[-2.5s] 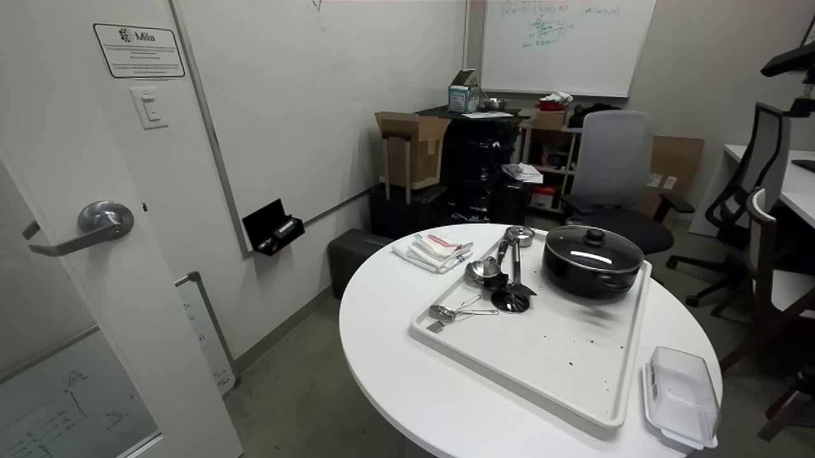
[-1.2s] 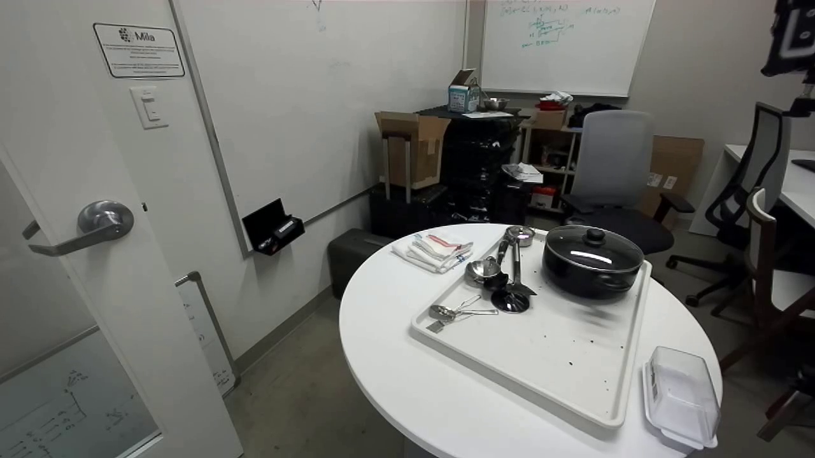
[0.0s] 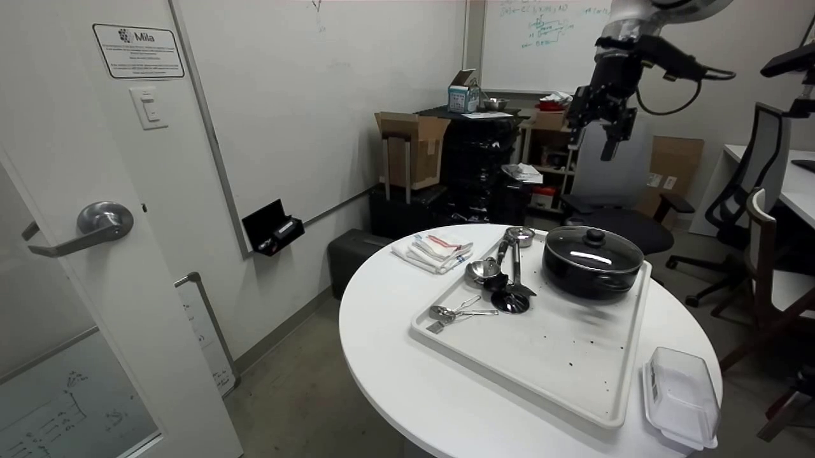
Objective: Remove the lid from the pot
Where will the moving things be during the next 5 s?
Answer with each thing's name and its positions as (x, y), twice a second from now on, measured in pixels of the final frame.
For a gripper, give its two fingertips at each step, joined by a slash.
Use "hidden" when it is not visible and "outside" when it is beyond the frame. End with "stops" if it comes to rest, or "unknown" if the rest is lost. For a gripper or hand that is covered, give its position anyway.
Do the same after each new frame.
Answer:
gripper: (606, 160)/(576, 150) (595, 186)/(560, 179) (614, 198)/(576, 194) (630, 207)/(591, 204) (625, 217)/(587, 214) (618, 228)/(583, 226) (614, 233)/(580, 231) (610, 233)/(576, 231) (607, 236)/(573, 233) (601, 238)/(579, 236) (597, 236)/(579, 234)

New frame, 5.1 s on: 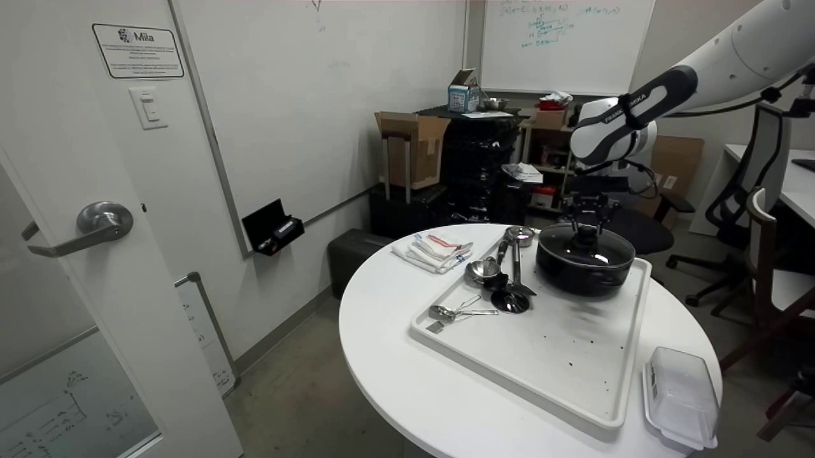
glass lid with black knob: (587, 246) (576, 246) (565, 246) (555, 248) (546, 270) (537, 292) (532, 318) (524, 330) (518, 334) stops
gripper: (597, 235)/(578, 234) (592, 230)/(573, 229) (585, 221)/(565, 221) (565, 232)/(546, 233) (552, 251)/(533, 254) (543, 273)/(525, 279) (539, 298)/(524, 306) (527, 312)/(514, 323) (521, 311)/(508, 323) stops

